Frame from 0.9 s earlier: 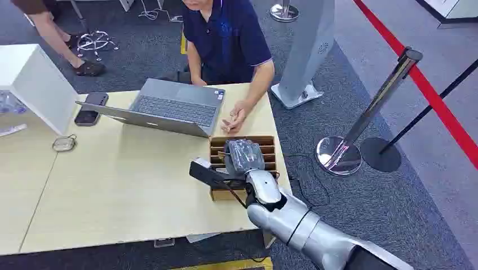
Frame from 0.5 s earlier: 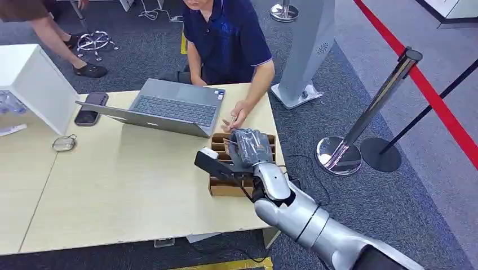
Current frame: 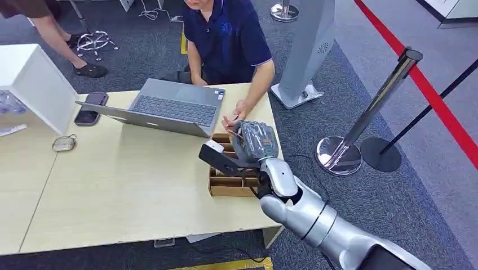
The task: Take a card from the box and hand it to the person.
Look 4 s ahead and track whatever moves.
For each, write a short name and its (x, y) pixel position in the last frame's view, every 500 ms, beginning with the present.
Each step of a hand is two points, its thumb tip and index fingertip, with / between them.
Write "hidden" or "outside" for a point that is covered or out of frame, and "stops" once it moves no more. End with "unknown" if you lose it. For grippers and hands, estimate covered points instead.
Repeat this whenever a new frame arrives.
small tan card: (235, 134) (236, 110) (237, 91) (237, 100) (243, 111) (247, 113) (249, 117) (246, 122) (244, 127)
robot hand: (235, 136)/(237, 130) (234, 111)/(235, 105) (234, 91)/(233, 85) (238, 100)/(237, 95) (244, 112)/(244, 104) (247, 118)/(249, 94) (250, 119)/(253, 83) (251, 112)/(256, 69) (252, 107)/(258, 59)
human hand on the right: (235, 113)/(223, 118) (238, 109)/(228, 115) (240, 104)/(232, 113) (242, 103)/(234, 112) (245, 107)/(237, 114) (245, 111)/(240, 116) (245, 115)/(240, 118) (241, 120)/(236, 120) (239, 123)/(232, 122)

